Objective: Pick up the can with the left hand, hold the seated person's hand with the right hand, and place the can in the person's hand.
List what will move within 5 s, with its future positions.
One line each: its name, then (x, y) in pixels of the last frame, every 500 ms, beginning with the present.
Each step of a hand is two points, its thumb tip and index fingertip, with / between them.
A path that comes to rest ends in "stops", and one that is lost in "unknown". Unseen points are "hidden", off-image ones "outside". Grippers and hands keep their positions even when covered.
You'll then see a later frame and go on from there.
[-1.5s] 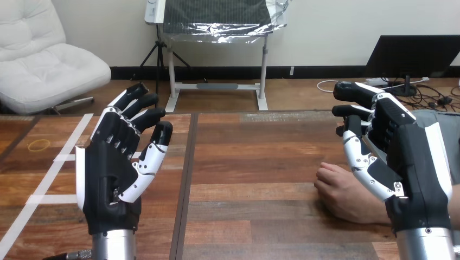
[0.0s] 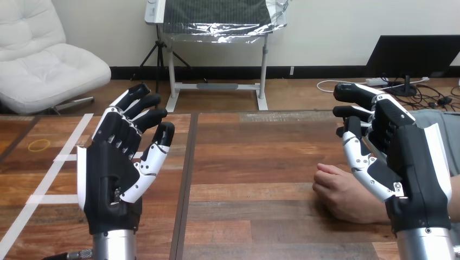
left robot hand: (168, 126)/(165, 112) (154, 123)/(142, 92) (140, 120)/(120, 72) (126, 117)/(97, 52) (119, 111)/(92, 46) (119, 122)/(99, 61) (134, 139)/(120, 84) (145, 150)/(137, 101) (151, 155)/(144, 108) (149, 162)/(143, 115) (145, 171)/(140, 124)

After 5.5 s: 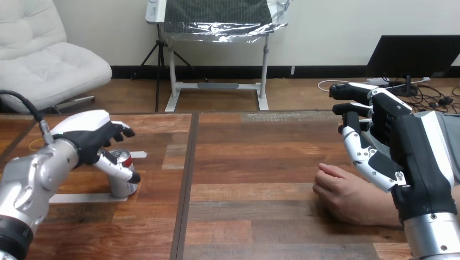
left robot hand: (137, 179)/(132, 134) (132, 185)/(127, 141) (134, 192)/(129, 147) (134, 195)/(132, 150) (135, 192)/(134, 151) (133, 190)/(136, 156) (132, 191)/(133, 160) (132, 191)/(131, 162) (132, 191)/(131, 162) (133, 190)/(132, 161) (137, 186)/(135, 157)
right robot hand: (349, 114)/(331, 91) (349, 115)/(331, 92) (348, 114)/(329, 91) (349, 113)/(330, 91) (350, 113)/(329, 93) (351, 113)/(329, 93) (350, 113)/(329, 94) (350, 113)/(328, 94) (349, 113)/(328, 94) (348, 114)/(326, 97) (347, 115)/(326, 99)

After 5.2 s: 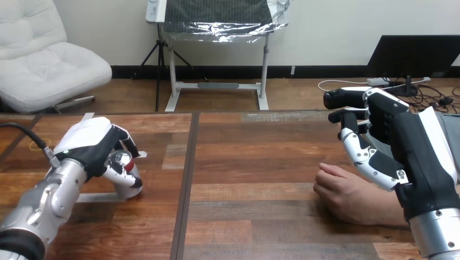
silver and red can: (125, 174) (137, 167) (148, 160) (159, 153) (170, 145) (180, 138) (196, 133) (208, 123) (215, 114) (218, 111) (219, 111)
left robot hand: (139, 184)/(137, 155) (151, 178)/(149, 148) (163, 172)/(162, 141) (175, 166)/(173, 134) (185, 158)/(181, 126) (196, 150)/(190, 119) (213, 144)/(206, 113) (228, 133)/(217, 102) (235, 124)/(224, 93) (238, 121)/(227, 91) (239, 121)/(229, 91)
right robot hand: (347, 116)/(326, 100) (347, 116)/(326, 100) (347, 117)/(326, 101) (347, 118)/(328, 99) (345, 119)/(331, 95) (344, 120)/(335, 90) (339, 145)/(345, 97) (342, 170)/(345, 106) (357, 192)/(351, 121) (374, 206)/(361, 137) (389, 219)/(371, 154)

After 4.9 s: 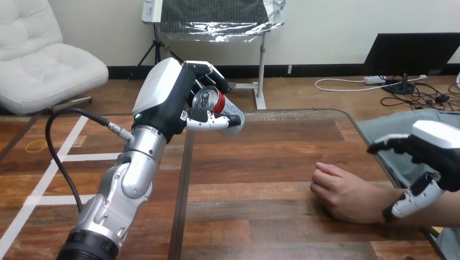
silver and red can: (218, 111) (219, 111) (221, 110) (233, 105) (235, 115) (234, 129) (233, 143) (229, 155) (227, 171) (229, 176) (231, 179)
left robot hand: (239, 121)/(229, 91) (239, 121)/(229, 91) (242, 120)/(232, 89) (253, 117)/(243, 82) (256, 127)/(245, 92) (255, 141)/(245, 105) (254, 155)/(244, 118) (251, 169)/(240, 130) (248, 185)/(238, 144) (250, 190)/(239, 149) (253, 192)/(241, 151)
right robot hand: (385, 215)/(369, 150) (404, 233)/(381, 169) (409, 241)/(384, 179) (411, 242)/(387, 182) (413, 241)/(388, 182) (415, 239)/(389, 181) (416, 238)/(390, 180) (416, 238)/(391, 182) (416, 238)/(391, 182) (414, 237)/(390, 182) (412, 235)/(389, 181)

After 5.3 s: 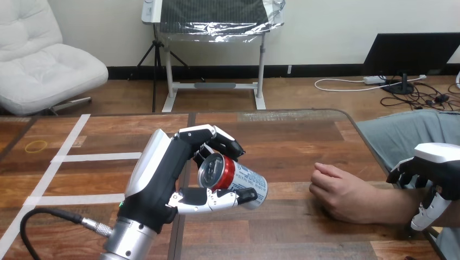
silver and red can: (233, 181) (235, 181) (236, 182) (237, 183) (237, 183) (236, 174) (235, 158) (235, 142) (237, 128) (238, 121) (239, 120)
left robot hand: (254, 194)/(243, 152) (257, 195)/(246, 152) (258, 196)/(248, 153) (259, 197)/(248, 154) (259, 197)/(249, 154) (259, 186)/(247, 145) (257, 168)/(244, 130) (257, 150)/(243, 115) (259, 135)/(244, 103) (259, 126)/(244, 96) (261, 126)/(247, 96)
right robot hand: (411, 234)/(389, 180) (407, 234)/(385, 183) (403, 234)/(382, 184) stops

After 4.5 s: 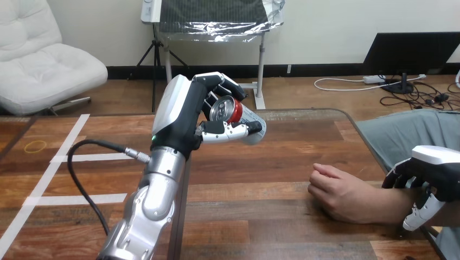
silver and red can: (238, 121) (239, 120) (240, 121) (241, 126) (240, 129) stops
left robot hand: (259, 126)/(244, 96) (261, 126)/(247, 96) (262, 127)/(247, 98) (262, 131)/(249, 103) (261, 134)/(248, 106) stops
right robot hand: (402, 235)/(384, 187) (401, 235)/(383, 187) (400, 235)/(382, 187) (400, 235)/(381, 187) (400, 235)/(381, 187) (399, 234)/(380, 187) (398, 236)/(378, 188) (398, 238)/(379, 189) (400, 243)/(379, 191) (401, 252)/(382, 191) (404, 254)/(383, 192)

